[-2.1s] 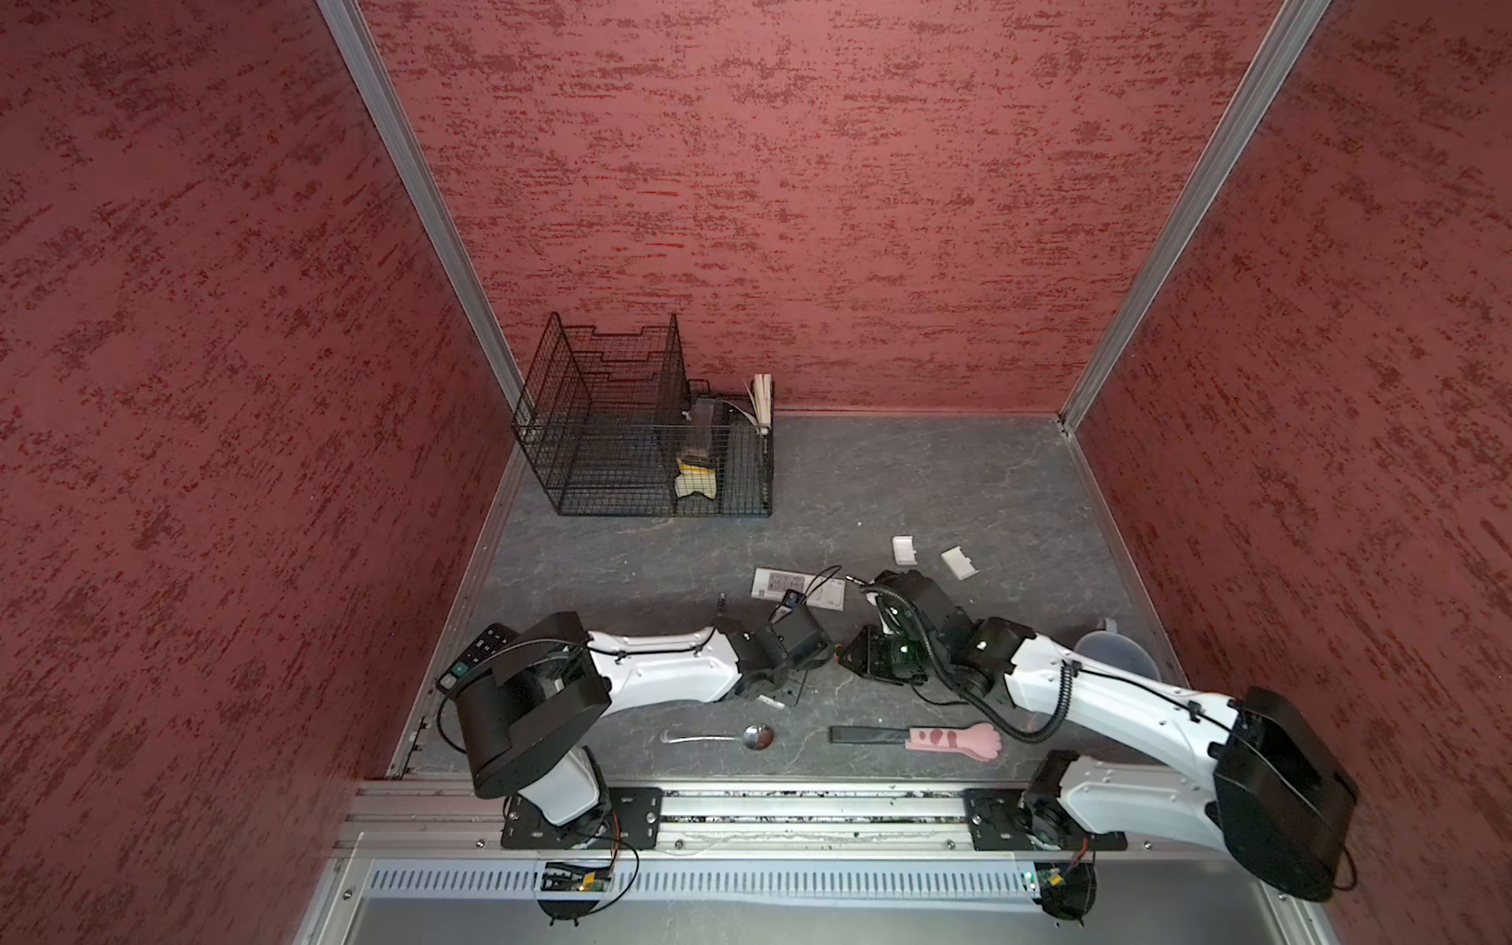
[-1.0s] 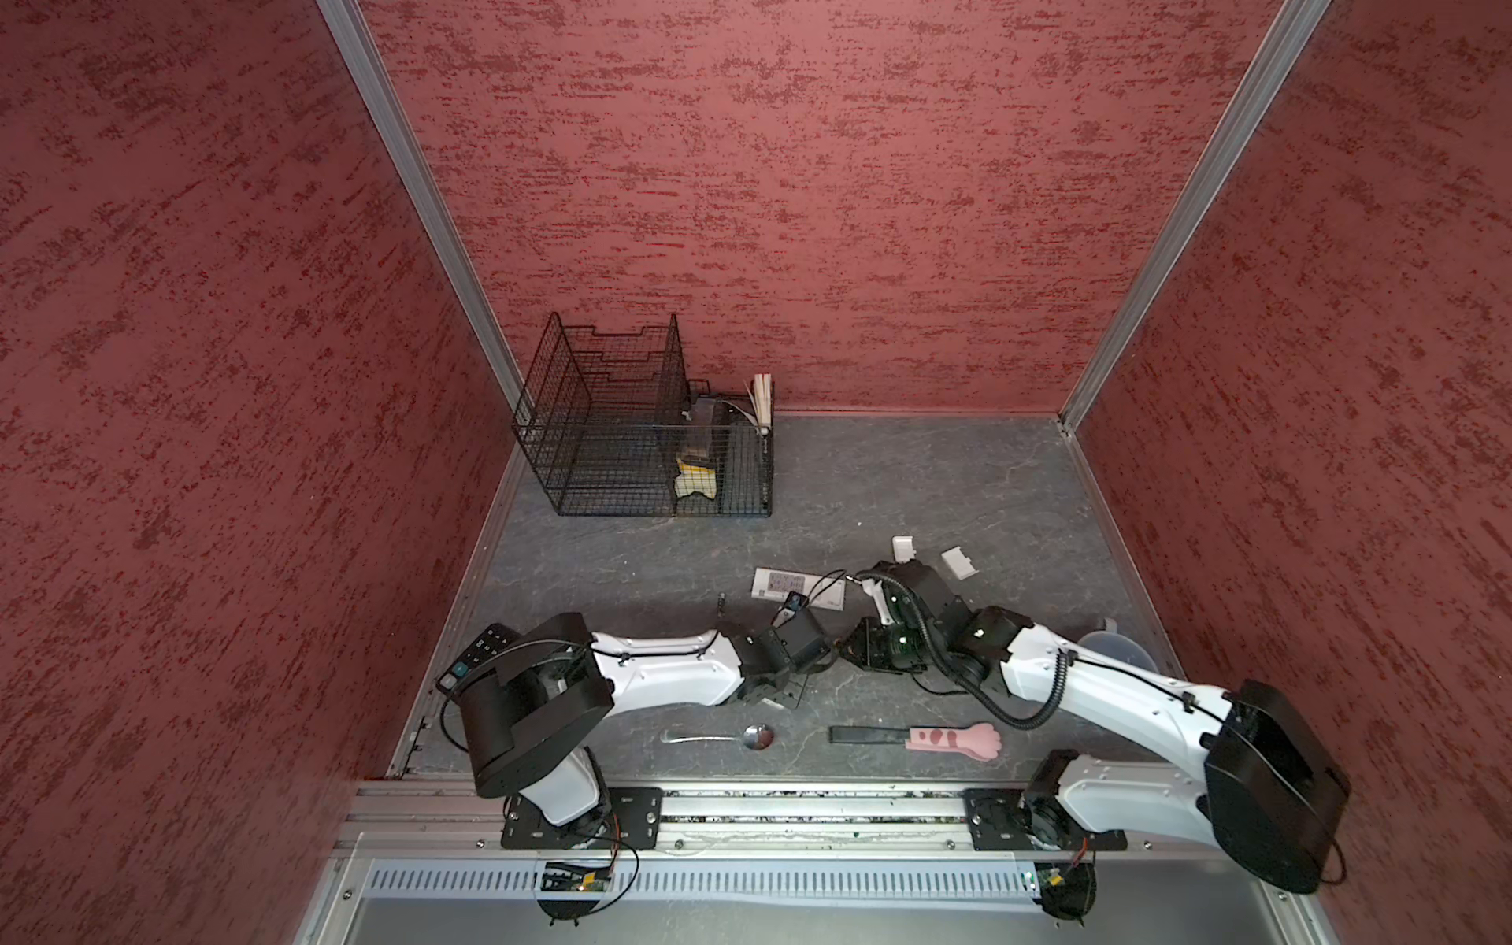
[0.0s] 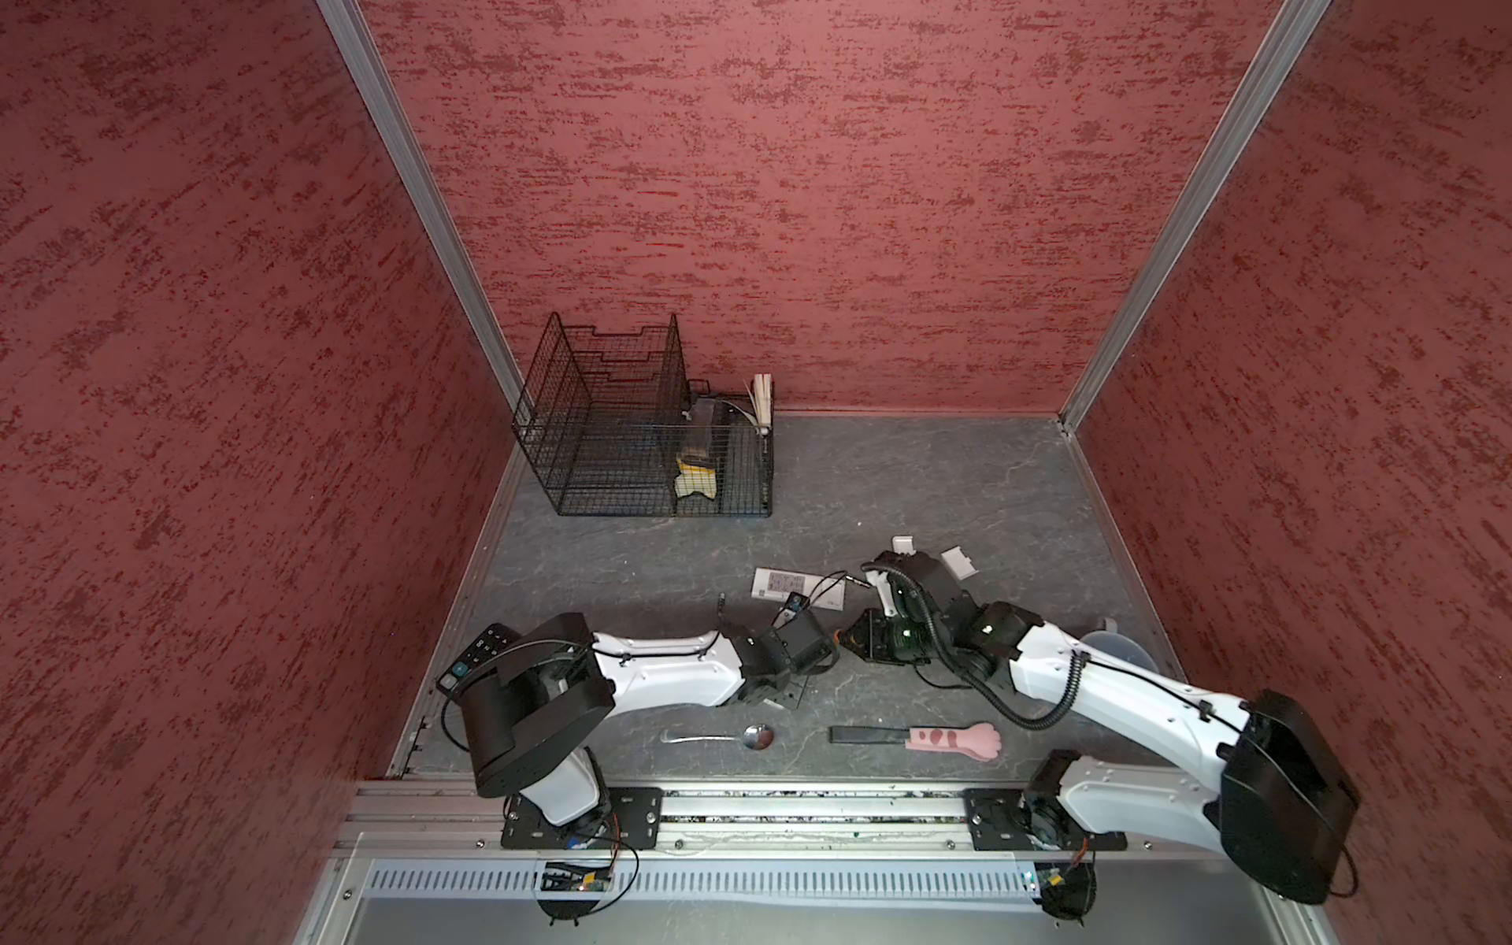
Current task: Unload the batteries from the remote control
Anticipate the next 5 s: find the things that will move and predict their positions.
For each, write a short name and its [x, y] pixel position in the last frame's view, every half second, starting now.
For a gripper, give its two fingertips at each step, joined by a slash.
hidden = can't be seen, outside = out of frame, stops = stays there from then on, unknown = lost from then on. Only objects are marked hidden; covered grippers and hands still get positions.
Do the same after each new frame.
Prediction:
orange and black screwdriver: [843, 638] [848, 631] [855, 619] [858, 616] [860, 614] [855, 617] [855, 631] [861, 655] [860, 668] [856, 675] [853, 678]
robot's left gripper: [768, 668]/[797, 682] [768, 668]/[797, 682] [768, 669]/[802, 686] [757, 684]/[798, 700] [747, 695]/[791, 707] [728, 680]/[773, 687] [724, 675]/[764, 681] [732, 656]/[765, 654] [736, 646]/[769, 642] [737, 651]/[769, 648] [736, 658]/[768, 655]
robot's right gripper: [842, 640]/[852, 641] [848, 631]/[858, 633] [855, 620]/[864, 622] [860, 617]/[869, 619] [861, 617]/[870, 618] [856, 621]/[865, 622] [857, 637]/[866, 638] [865, 665]/[874, 666] [861, 670]/[869, 671] [858, 681]/[866, 682] [856, 684]/[864, 684]

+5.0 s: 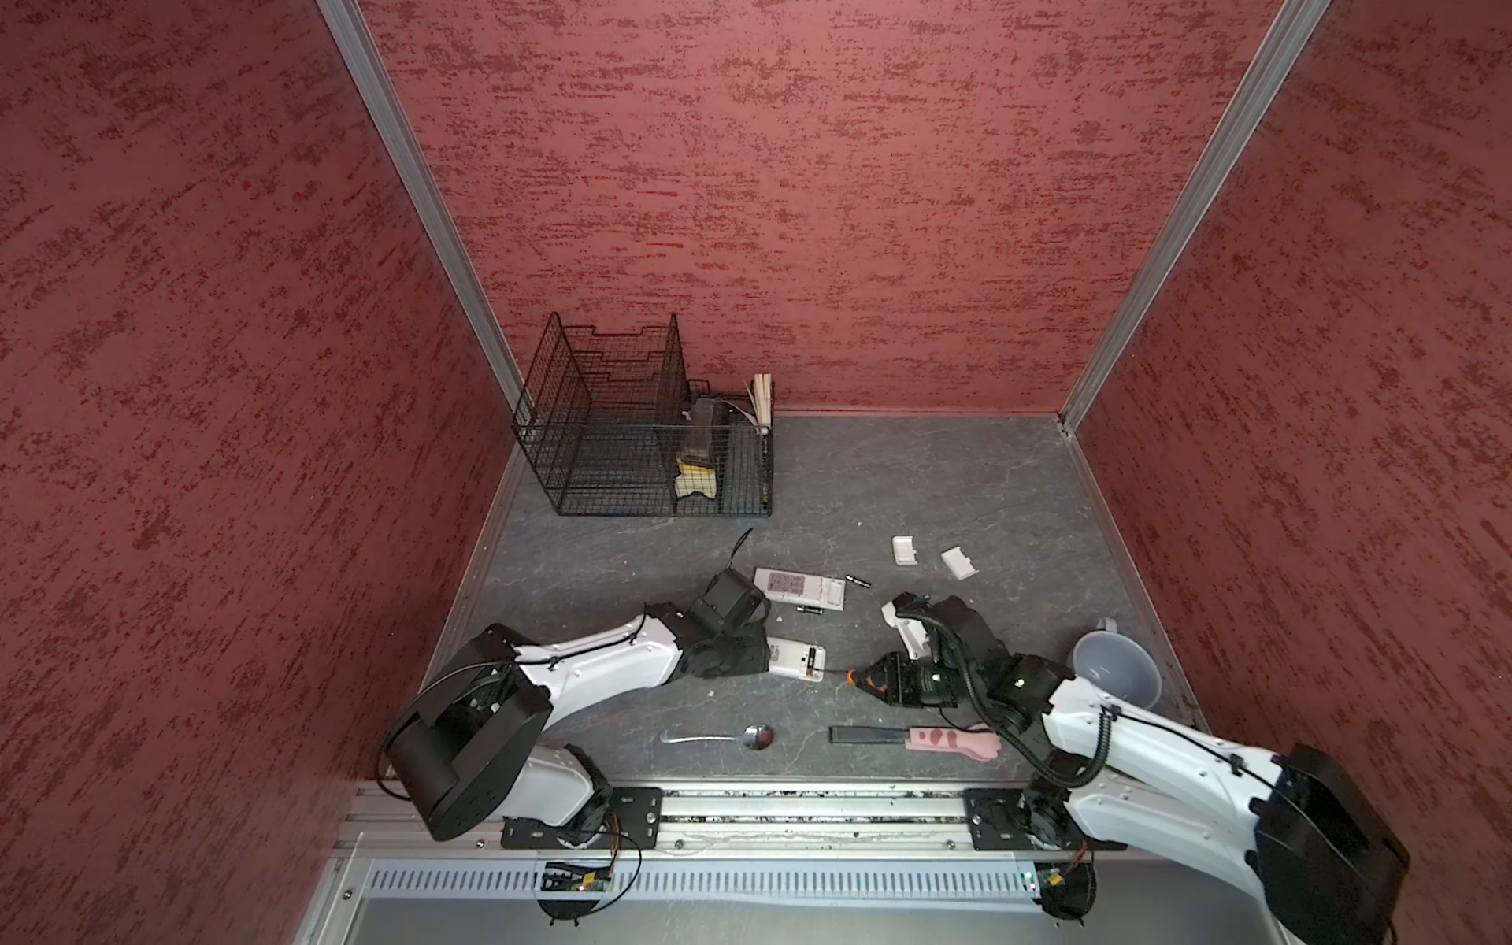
orange and black screwdriver: [853, 678] [849, 676] [847, 674] [848, 673] [853, 673] [856, 674] [862, 667] [883, 642] [926, 610] [952, 598] [940, 591]
small black battery: [810, 661] [808, 661] [805, 687] [808, 728] [815, 772] [820, 799] stops
robot's left gripper: [736, 658]/[768, 655] [740, 657]/[769, 654] [744, 646]/[771, 644] [744, 645]/[771, 644] [744, 646]/[773, 644] [743, 647]/[773, 645] [740, 649]/[772, 647] [733, 635]/[768, 632] [726, 624]/[762, 620] stops
robot's right gripper: [856, 684]/[864, 684] [852, 682]/[860, 683] [849, 682]/[856, 682] [848, 681]/[855, 682] [851, 679]/[859, 680] [857, 682]/[865, 682] [862, 675]/[870, 676] [880, 649]/[888, 650] [926, 612]/[934, 616] [951, 600]/[957, 606] [940, 594]/[946, 600]

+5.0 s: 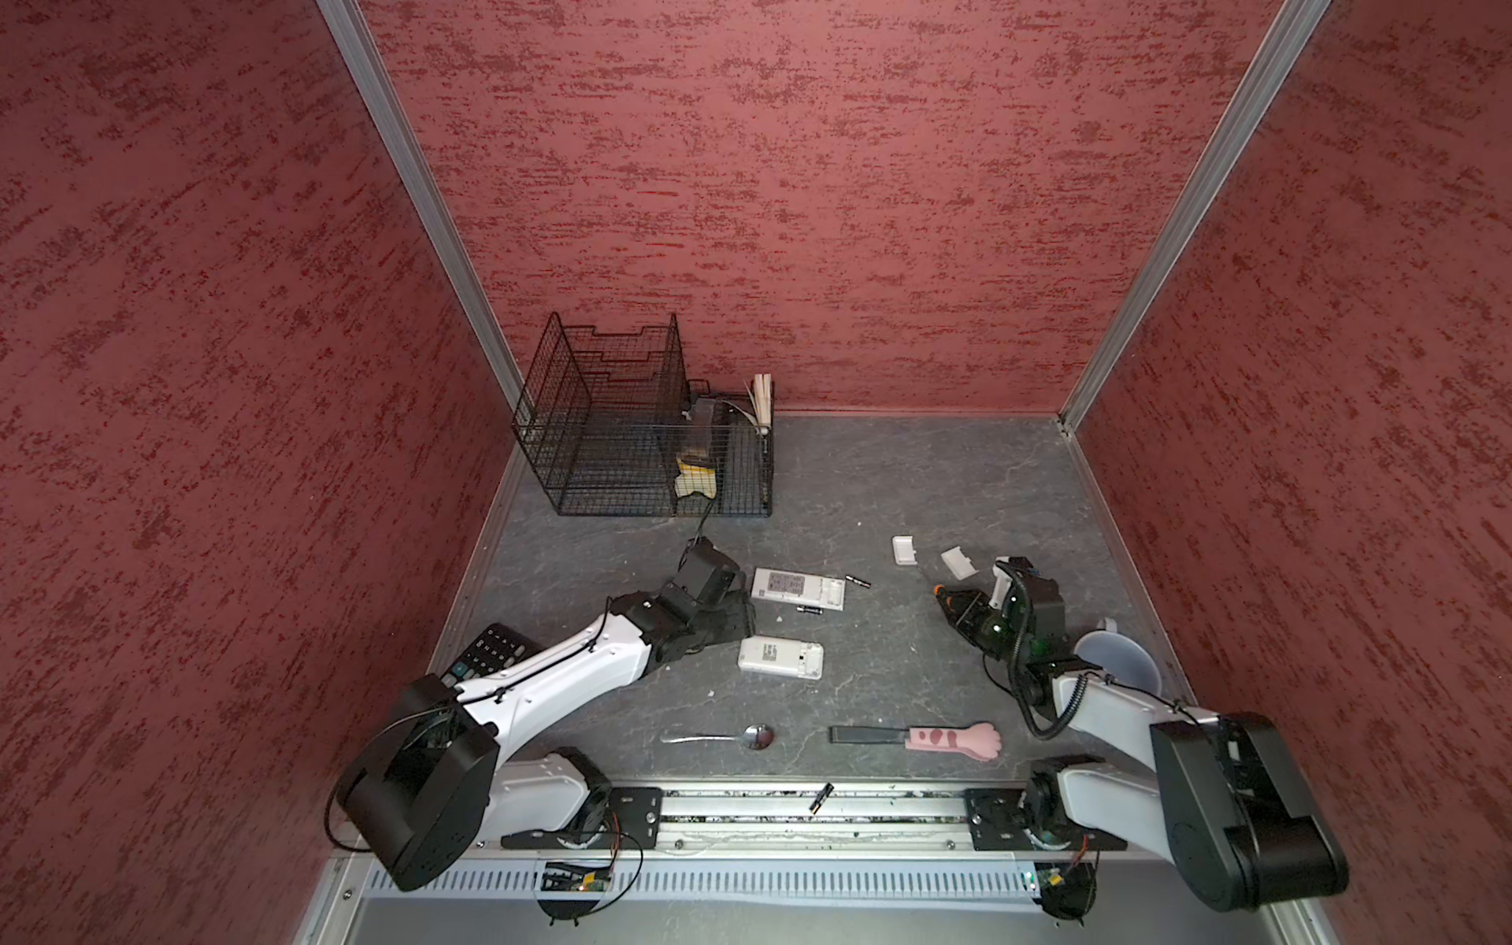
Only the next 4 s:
orange and black screwdriver: [940, 591] [931, 596] [919, 616] [892, 617] [863, 609] stops
robot's left gripper: [716, 619]/[753, 613] [716, 620]/[753, 613] [712, 617]/[749, 609] [689, 601]/[733, 588] [627, 566]/[685, 548] [572, 543]/[632, 527] [566, 539]/[623, 525] [584, 526]/[641, 520] [585, 530]/[641, 524]
robot's right gripper: [940, 594]/[946, 600] [934, 590]/[941, 597] [933, 594]/[947, 606] [937, 584]/[957, 598] [957, 549]/[998, 568] [1005, 538]/[1060, 560] [1004, 543]/[1066, 561] stops

